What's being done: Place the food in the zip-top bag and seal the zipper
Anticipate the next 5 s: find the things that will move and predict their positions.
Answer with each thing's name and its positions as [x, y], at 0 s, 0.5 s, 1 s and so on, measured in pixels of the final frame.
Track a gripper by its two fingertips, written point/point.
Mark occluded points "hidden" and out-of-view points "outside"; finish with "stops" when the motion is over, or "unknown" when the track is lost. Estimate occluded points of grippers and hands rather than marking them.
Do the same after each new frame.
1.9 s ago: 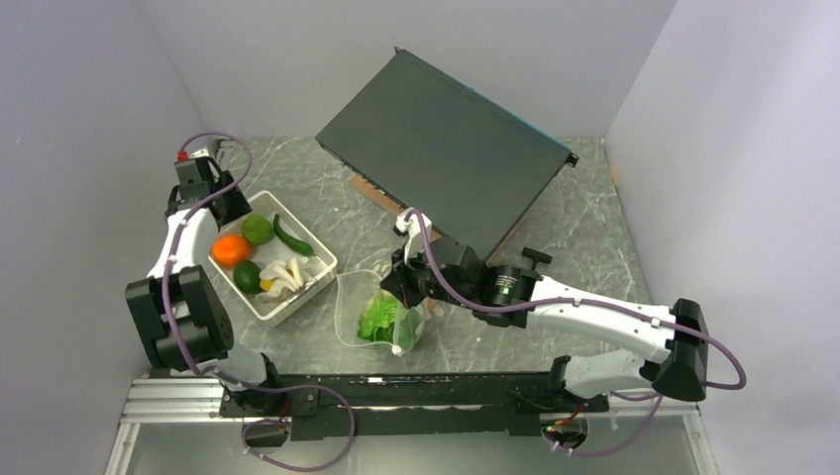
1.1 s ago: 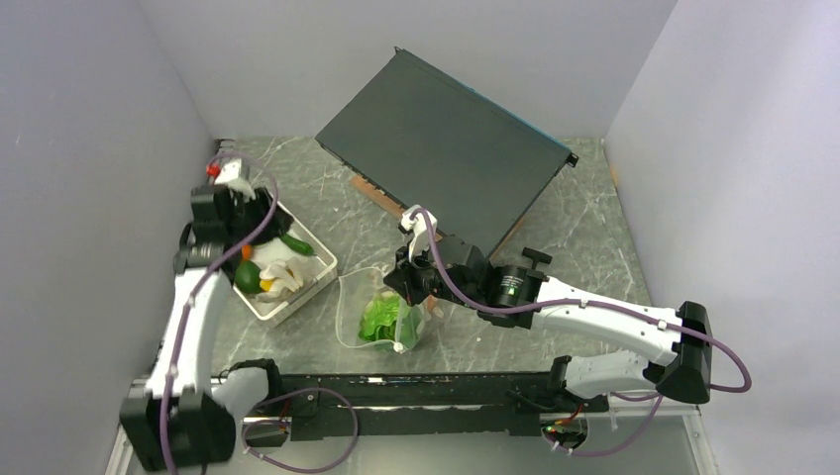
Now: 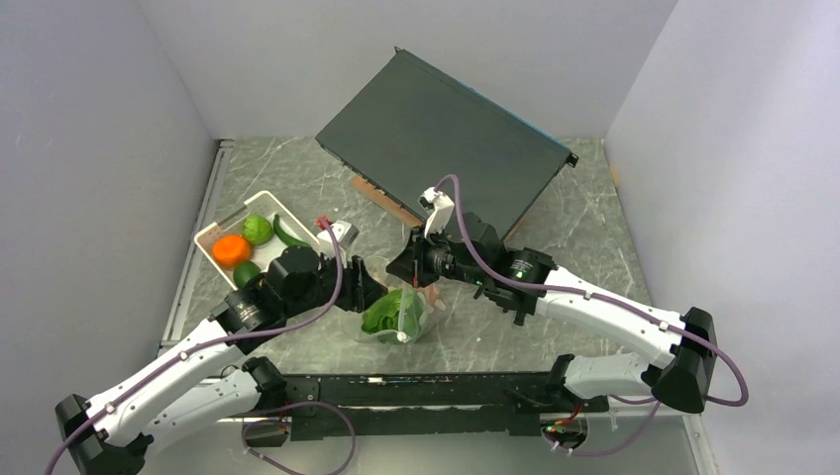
robot's left gripper: [371, 282]/[385, 288] [365, 274]/[392, 284] [343, 263]/[375, 273] [280, 223]/[326, 230] [221, 203]/[264, 196] [227, 232]/[257, 221] [226, 239]/[254, 229] [213, 247]/[243, 234] [214, 255]/[246, 242] [222, 248]/[238, 243] [235, 234]/[249, 230]

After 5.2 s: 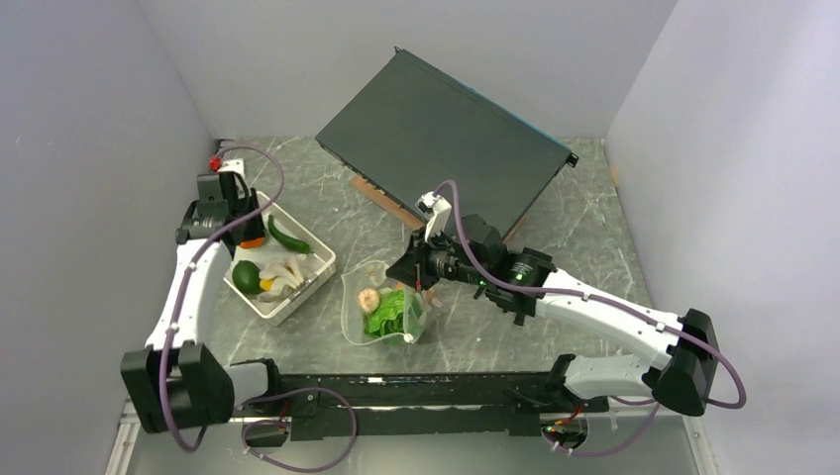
orange fruit: [249, 234] [303, 240] [353, 271] [380, 287] [378, 278] [380, 281] [382, 285] [379, 287] [382, 279] stops
robot's left gripper: [245, 230]/[259, 227] [295, 242]/[307, 242] [346, 275]/[353, 278] [373, 289]/[382, 294] [370, 273]/[381, 275] [362, 274]/[387, 276] [326, 292]/[343, 292] [335, 324]/[352, 321] [363, 297]/[363, 297] [360, 297]/[360, 297] [352, 301]/[352, 301]

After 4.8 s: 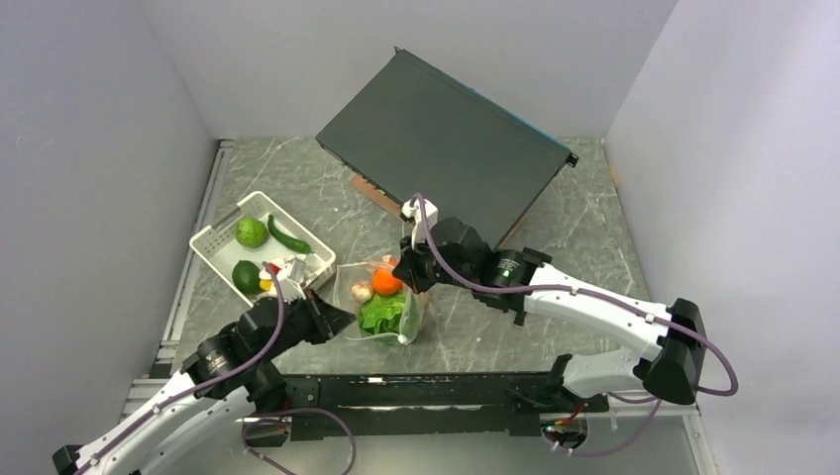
clear zip-top bag: [381, 302] [378, 298] [385, 300] [386, 296] [389, 293] [379, 289] [390, 287] stops
orange fruit: [387, 279] [385, 277] [391, 277] [396, 273] [395, 272] [383, 266] [393, 264] stops
garlic bulb: [361, 291] [357, 289] [363, 294] [370, 289] [371, 290] [360, 284] [372, 282] stops
green lettuce leaf: [383, 315] [384, 315] [385, 315] [391, 311] [395, 310] [383, 304] [395, 300] stops
robot's left gripper: [354, 315]/[354, 315] [356, 311]/[356, 311] [321, 281]/[355, 284] [237, 211]/[285, 212] [217, 244]/[260, 237] [218, 253]/[259, 244] [220, 267]/[259, 258] [224, 274]/[259, 267] [232, 279]/[260, 274] [232, 264]/[254, 258] [223, 246]/[246, 241]
robot's right gripper: [394, 271]/[395, 270] [394, 270]/[394, 269] [395, 259]/[395, 259] [393, 256]/[393, 256] [390, 254]/[390, 253] [382, 248]/[382, 248] [396, 247]/[396, 247] stops

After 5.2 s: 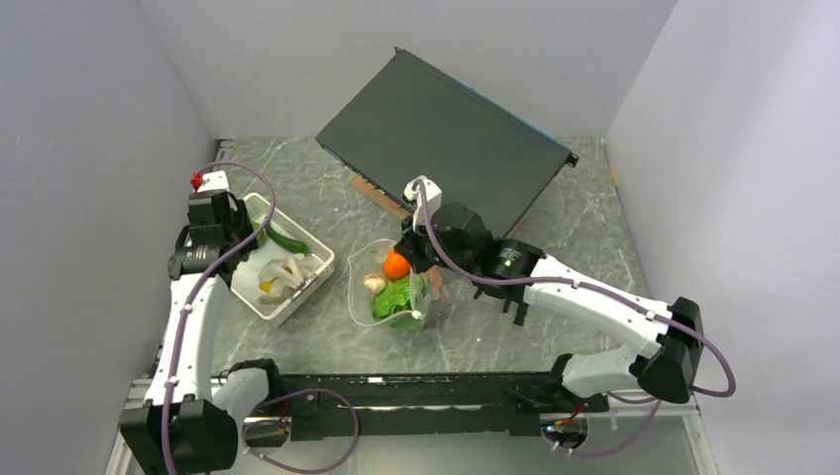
clear zip-top bag: [392, 285] [390, 285] [388, 284] [385, 284] [391, 286] [395, 294] [388, 301] [386, 307] stops
orange fruit: [396, 265] [394, 265] [391, 264] [388, 263] [394, 265] [395, 271] [405, 283] [414, 292] stops
dark green avocado: hidden hidden hidden [337, 250] [392, 283] [367, 281] [374, 288] [377, 295] stops
green lettuce leaf: [396, 302] [395, 301] [393, 299] [388, 298] [388, 304] [392, 309] [382, 316] [378, 322] stops
robot's left gripper: [220, 243]/[244, 237] [222, 237]/[246, 231] [270, 228]/[290, 226] [317, 241]/[328, 243] [386, 281]/[400, 286] [354, 280]/[369, 280] [361, 288]/[378, 286] [373, 293]/[388, 290] [369, 300]/[386, 296] [360, 300]/[386, 295] [358, 300]/[380, 297]
robot's right gripper: [397, 246]/[397, 246] [392, 248]/[393, 247] [386, 246]/[386, 246] [382, 247]/[383, 247] [390, 250]/[391, 250] [388, 255]/[388, 254] [378, 263]/[378, 263] [372, 270]/[373, 270] stops

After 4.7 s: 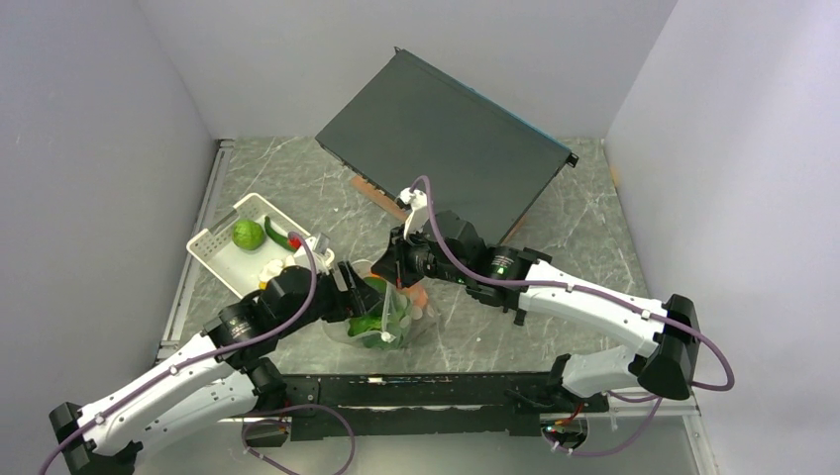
orange fruit: [411, 297] [413, 293] [413, 290] [402, 285] [392, 281] [390, 278] stops
robot's left gripper: [357, 299]/[382, 295] [365, 301]/[383, 299] [366, 300]/[379, 299] [353, 297]/[380, 299] [321, 269]/[358, 275] [273, 246]/[313, 240] [235, 260]/[272, 244] [234, 264]/[271, 250] [242, 254]/[275, 239] [273, 255]/[297, 249] [266, 249]/[266, 249]

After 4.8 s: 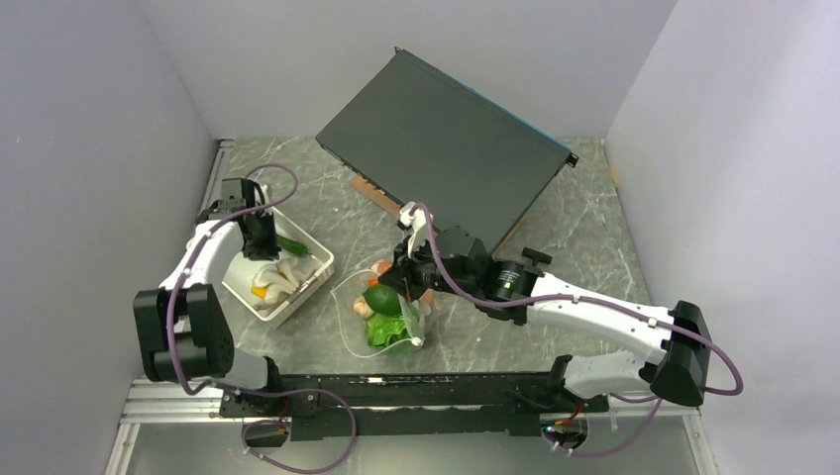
white oyster mushroom cluster: [280, 278] [279, 279] [278, 281] [279, 281] [279, 269] [259, 258] [265, 255] [298, 266] stops
yellow lemon: [265, 287] [265, 287] [265, 289] [263, 292] [257, 288] [246, 282] [250, 281] [256, 281] [257, 278] [258, 279] [265, 273]
robot's left gripper: [273, 257]/[277, 257] [250, 242]/[276, 238] [272, 263]/[304, 266] [285, 266]/[292, 267] [285, 249]/[285, 249] [253, 229]/[253, 229] [253, 231]/[264, 227] [233, 235]/[259, 225] [237, 276]/[263, 261] [244, 288]/[270, 275] [250, 272]/[265, 266]
robot's right gripper: [380, 277]/[380, 277] [376, 281]/[376, 281] [374, 284]/[375, 283] [367, 285]/[367, 284] [364, 279]/[364, 279] stops

